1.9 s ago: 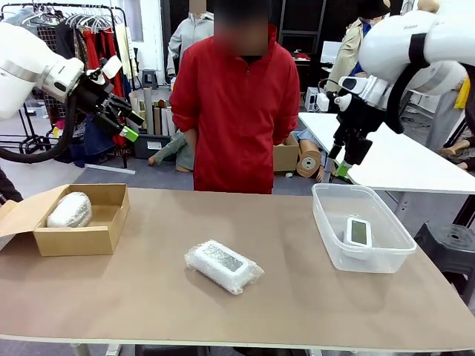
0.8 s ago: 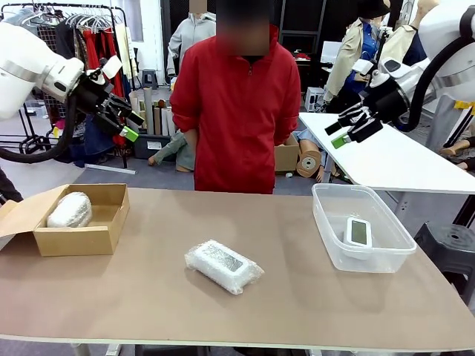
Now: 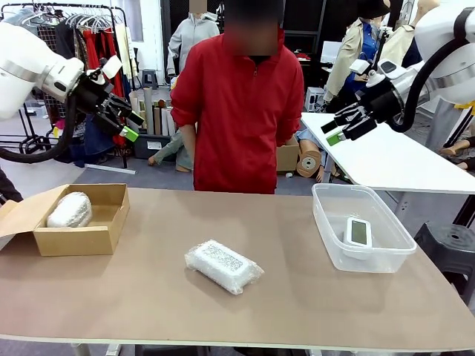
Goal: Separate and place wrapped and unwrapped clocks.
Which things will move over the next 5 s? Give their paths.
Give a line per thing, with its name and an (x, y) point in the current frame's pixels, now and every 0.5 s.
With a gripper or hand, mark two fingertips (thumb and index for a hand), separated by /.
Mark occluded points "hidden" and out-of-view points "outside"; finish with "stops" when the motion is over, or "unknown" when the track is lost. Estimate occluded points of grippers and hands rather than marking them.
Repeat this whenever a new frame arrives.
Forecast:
human hand: outside (197, 189)/(189, 194) (193, 179)/(185, 183) (194, 158)/(189, 165) (231, 181)/(226, 197) (230, 191)/(223, 210) (223, 189)/(215, 208) (214, 188)/(206, 207) (218, 189)/(210, 208) (222, 189)/(215, 209) (225, 189)/(219, 209)

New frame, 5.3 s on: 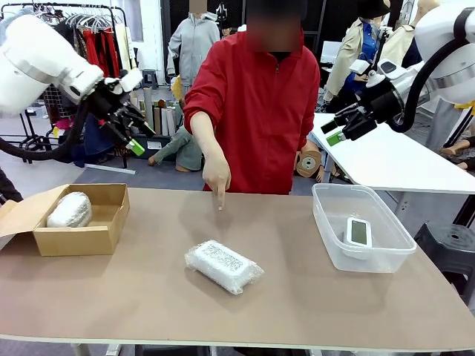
human hand: (226, 189)/(221, 210) (224, 189)/(217, 209) (224, 189)/(216, 208) (226, 190)/(218, 208) (228, 191)/(220, 208) (228, 191)/(220, 208) (228, 191)/(220, 208) (227, 191)/(220, 208) (226, 191)/(219, 208) (219, 187)/(212, 204) (210, 181)/(203, 194)
robot's left gripper: (143, 153)/(154, 137) (164, 177)/(177, 157) (180, 200)/(191, 176) (181, 201)/(192, 177) (195, 220)/(212, 196) (212, 249)/(234, 226) (216, 259)/(239, 239) (217, 265)/(237, 245) (215, 268)/(233, 249) (214, 273)/(232, 254) (213, 271)/(228, 255)

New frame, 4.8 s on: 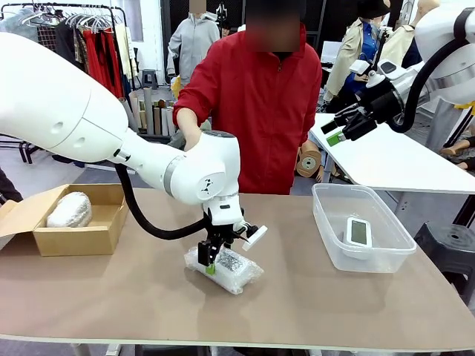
bubble-wrapped white digital clock: (224, 266) (224, 264) (226, 243) (229, 208) (229, 179) (229, 150) (229, 144) (225, 143) (200, 128) (174, 116) (153, 122)
robot's left gripper: (212, 272)/(229, 255) (213, 269)/(228, 253) (216, 250)/(231, 233) (221, 212)/(232, 193) (219, 161)/(228, 142) (221, 151)/(231, 131) (221, 151)/(231, 131) (221, 152)/(231, 132) (198, 135)/(190, 121) (183, 114)/(161, 108) (167, 122)/(143, 116)

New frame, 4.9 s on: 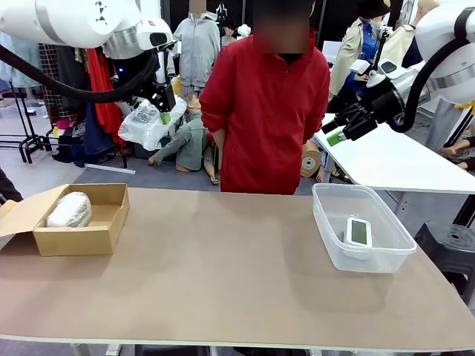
bubble-wrapped white digital clock: (152, 122) (155, 122) (139, 135) (124, 149) (107, 160) (90, 169) (90, 171) (95, 178) (99, 187) (97, 196) (97, 204)
robot's left gripper: (166, 122)/(142, 116) (169, 123)/(145, 116) (169, 123)/(145, 116) (150, 150)/(124, 146) (117, 157)/(89, 156) (107, 166)/(77, 167) (107, 168)/(78, 168) (112, 176)/(84, 176) (113, 186)/(87, 186) (107, 191)/(81, 191) (112, 202)/(87, 201)

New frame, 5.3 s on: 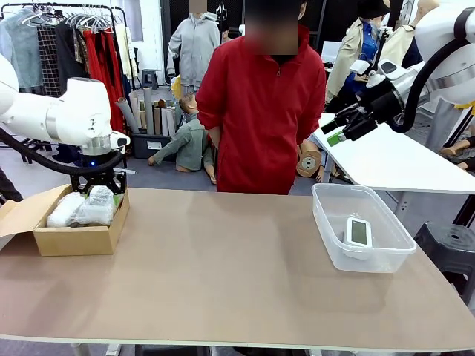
bubble-wrapped white digital clock: (98, 206) (99, 212) (99, 214) (99, 214) (102, 214) stops
robot's left gripper: (114, 204)/(89, 203) (115, 211)/(90, 211) (114, 214)/(89, 214) (115, 213)/(89, 213) (117, 208)/(85, 209) (116, 200)/(84, 201) (116, 191)/(83, 193) (116, 192)/(83, 193) (116, 192)/(83, 193) (115, 194)/(82, 196) (116, 191)/(87, 188)

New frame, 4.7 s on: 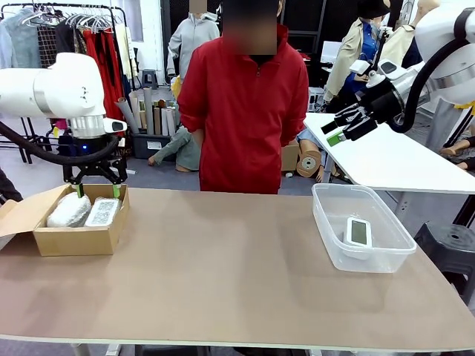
robot's left gripper: (115, 197)/(82, 197) (115, 192)/(91, 185) (112, 197)/(102, 185) (111, 197)/(103, 184) (124, 198)/(123, 184) (130, 188)/(141, 174) (136, 163)/(149, 152) (139, 145)/(151, 131) (135, 148)/(148, 133) stops

